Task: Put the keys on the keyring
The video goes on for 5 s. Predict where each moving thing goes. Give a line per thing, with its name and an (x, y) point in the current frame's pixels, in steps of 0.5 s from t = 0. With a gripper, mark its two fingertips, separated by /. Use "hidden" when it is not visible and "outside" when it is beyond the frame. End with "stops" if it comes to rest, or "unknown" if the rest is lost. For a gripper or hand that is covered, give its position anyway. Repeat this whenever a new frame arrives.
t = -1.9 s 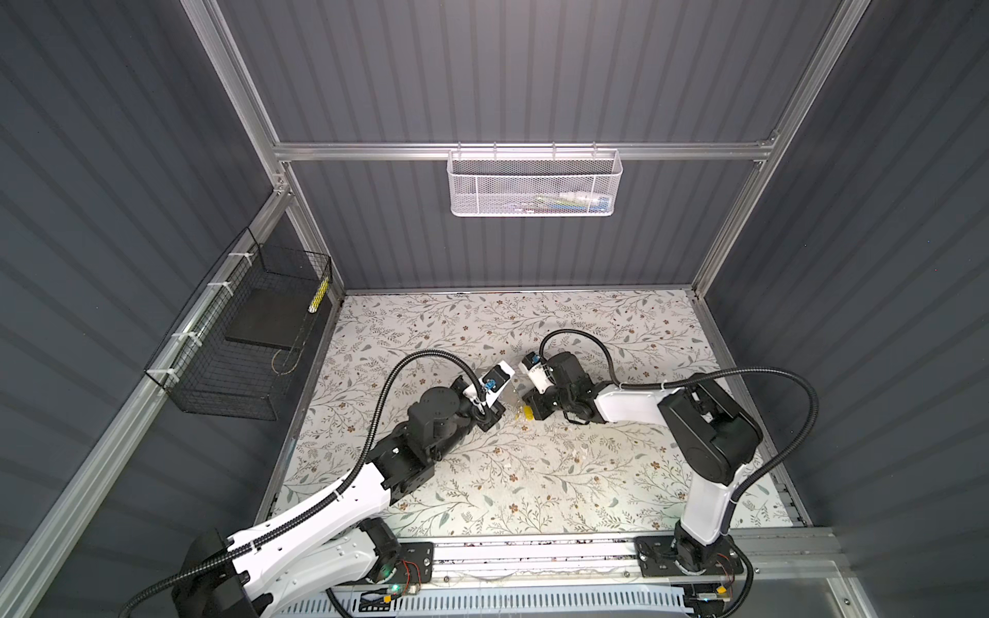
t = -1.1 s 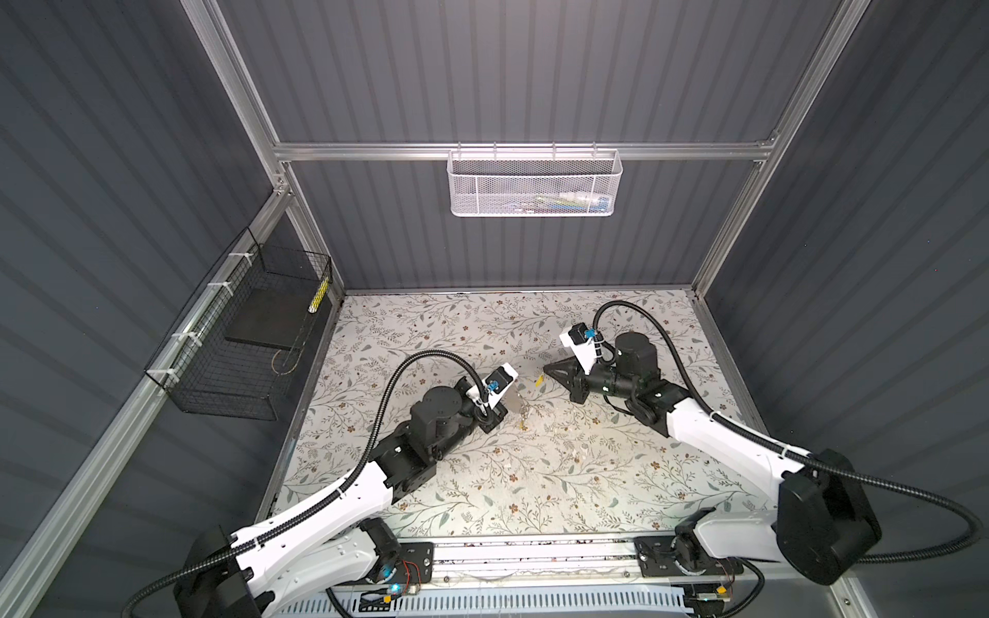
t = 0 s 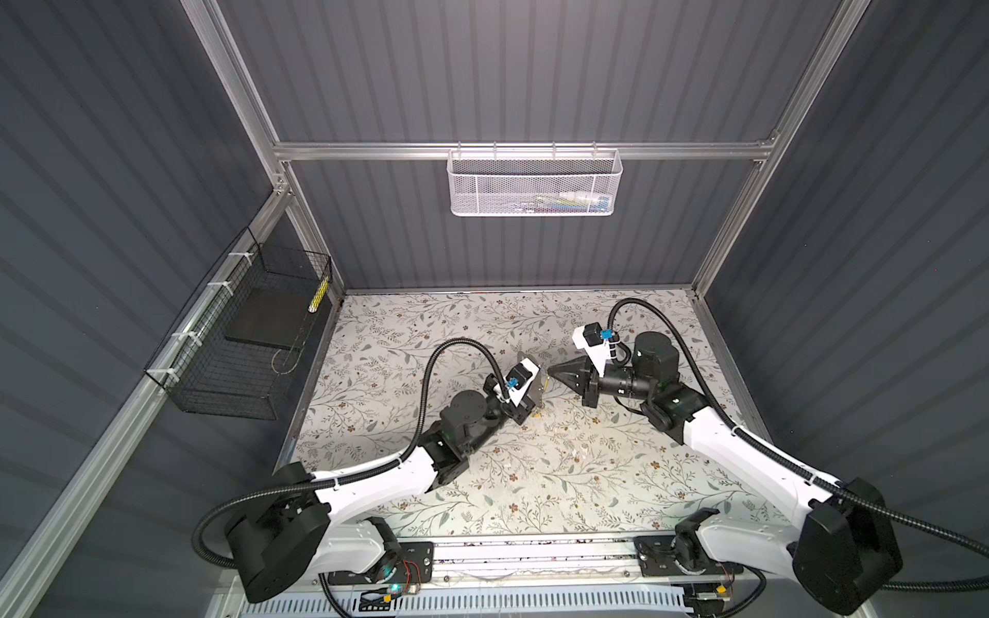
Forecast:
metal keyring plate: (533, 391) (549, 384) (549, 381) (548, 381) (547, 382) (548, 382) (548, 382) (547, 381) (545, 375) (538, 354) (542, 357)
key with yellow tag: (542, 386) (560, 372) (561, 371) (561, 370) (561, 369) (560, 370) (558, 370) (555, 368) (551, 359) (544, 338) (546, 336)
small yellow-headed key: (536, 414) (567, 421) (566, 417) (570, 416) hidden hidden (561, 417) (558, 415) (552, 408) (543, 387) (552, 394)
robot's left gripper: (539, 369)/(539, 369) (559, 371)/(559, 371) (554, 364)/(555, 364) (555, 364)/(555, 364) (556, 365)/(557, 365) (555, 366)/(555, 366) (550, 363)/(551, 363) (548, 362)/(548, 362) (544, 355)/(544, 355) (534, 328)/(535, 328) (540, 330)/(540, 330)
robot's right gripper: (548, 371)/(548, 371) (558, 358)/(558, 358) (562, 356)/(562, 355) (562, 359)/(563, 359) (563, 358)/(563, 358) (560, 358)/(560, 358) (557, 358)/(557, 357) (556, 358)/(556, 358) (558, 359)/(561, 353) (565, 354)/(570, 345) (559, 357)/(565, 346)

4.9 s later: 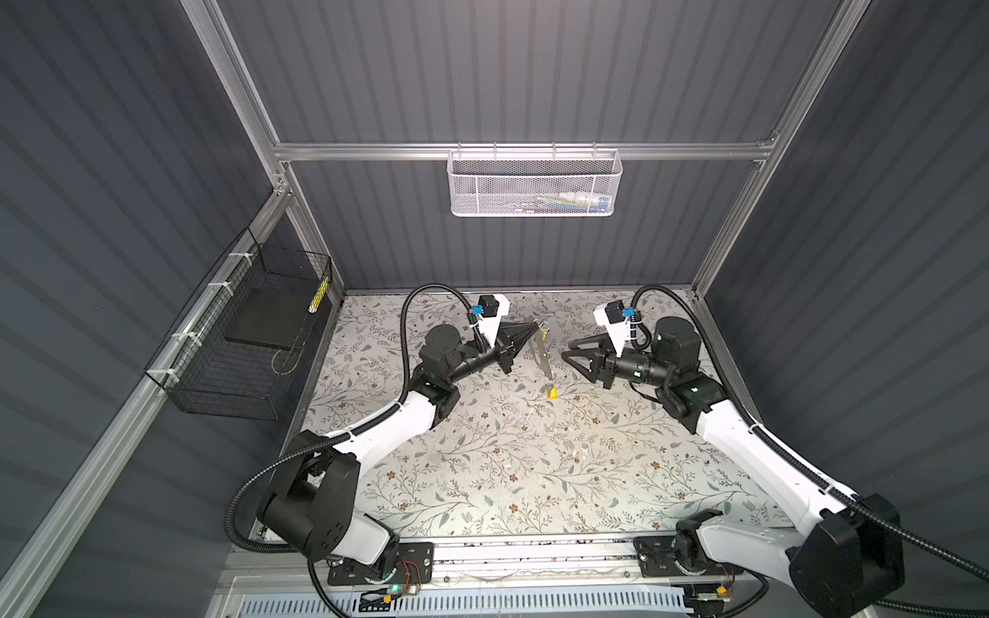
metal keyring plate: (541, 355) (547, 363) (544, 360) (541, 359) (536, 362) (535, 365) (539, 367) (542, 368) (545, 370) stops
key with yellow tag: (546, 335) (550, 337) (552, 338) (550, 344) (548, 348) (548, 351) (550, 353) (552, 355) stops
small yellow-headed key: (552, 392) (555, 403) (548, 393) (543, 388) (535, 393) (532, 399) (539, 404) (543, 406) stops
robot's left gripper: (538, 326)/(538, 326) (544, 332)/(544, 332) (545, 333)/(545, 333) (545, 334)/(545, 334) (545, 336)/(545, 336) (546, 336)/(546, 337) (546, 336)/(546, 337) (548, 342)/(548, 342) stops

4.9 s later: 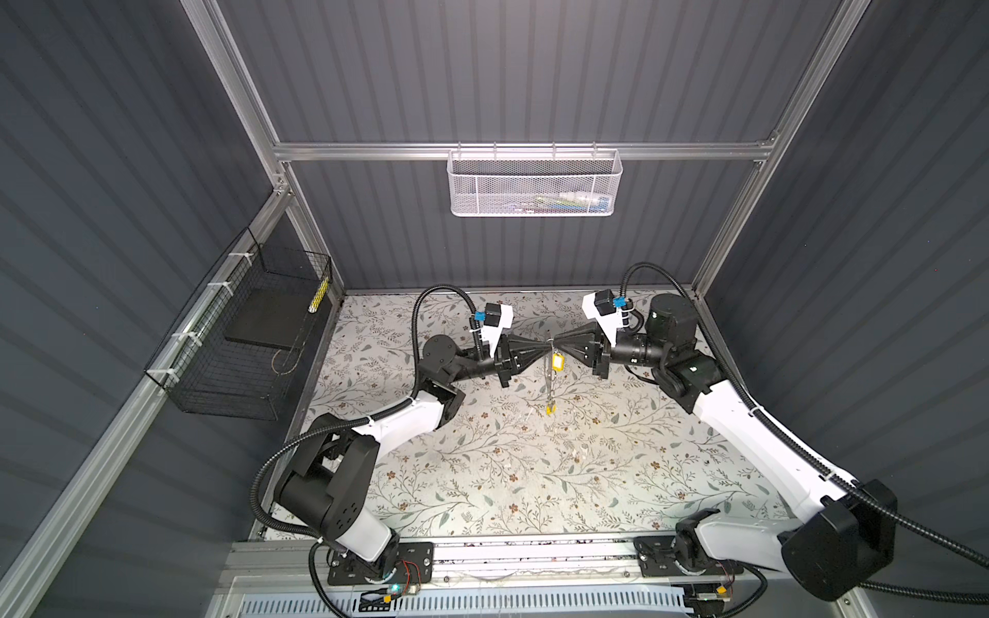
metal keyring plate: (549, 374) (549, 374) (550, 373) (554, 372) (553, 385) (549, 389) (550, 391) (551, 392) (549, 389) (550, 394) (544, 382)

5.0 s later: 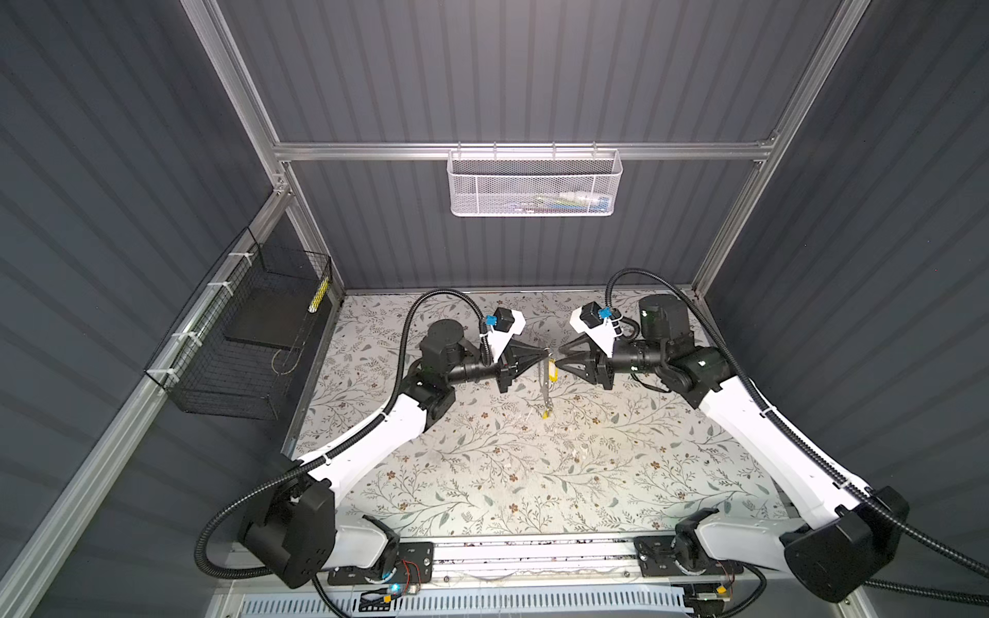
small yellow-headed key: (546, 414) (546, 413) (543, 415) (535, 413) (543, 412) (544, 418) (547, 422) (551, 421) (546, 425) (537, 429) (544, 436)

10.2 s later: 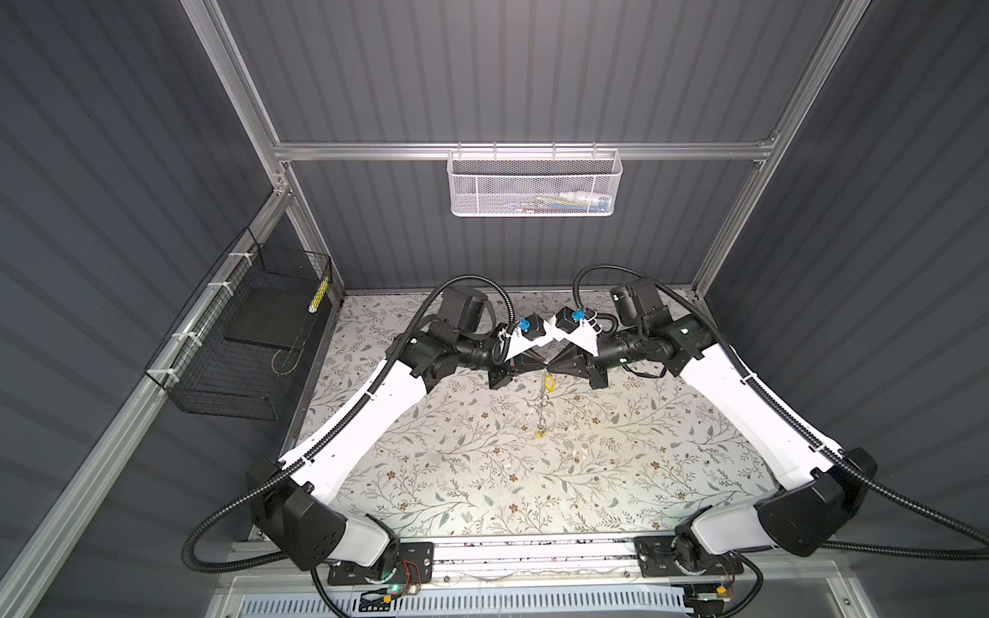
metal keyring plate: (542, 402) (544, 400) (544, 394) (545, 382) (545, 372) (545, 375) (543, 377) (536, 379) (534, 378) (544, 374) (552, 375)
key with yellow tag: (550, 383) (550, 382) (551, 379) (552, 365) (552, 353) (554, 353) (554, 359) stops
small yellow-headed key: (539, 434) (546, 433) (551, 426) (554, 416) (552, 405) (549, 408) (543, 411) (524, 415) (520, 412) (548, 411) (556, 409)
robot's left gripper: (544, 362)/(545, 367) (545, 364)/(545, 364) (545, 367)/(545, 368) (542, 351)/(542, 351) (547, 346)/(547, 346) stops
robot's right gripper: (545, 367)/(545, 367) (545, 365)/(545, 365) (554, 360)/(556, 352) (556, 365)/(561, 354) (553, 360)/(557, 349) (555, 353)/(557, 346) (555, 354)/(555, 353) (554, 357)/(554, 357) (551, 364)/(552, 356) (561, 358)/(563, 347) (559, 354)/(561, 346)

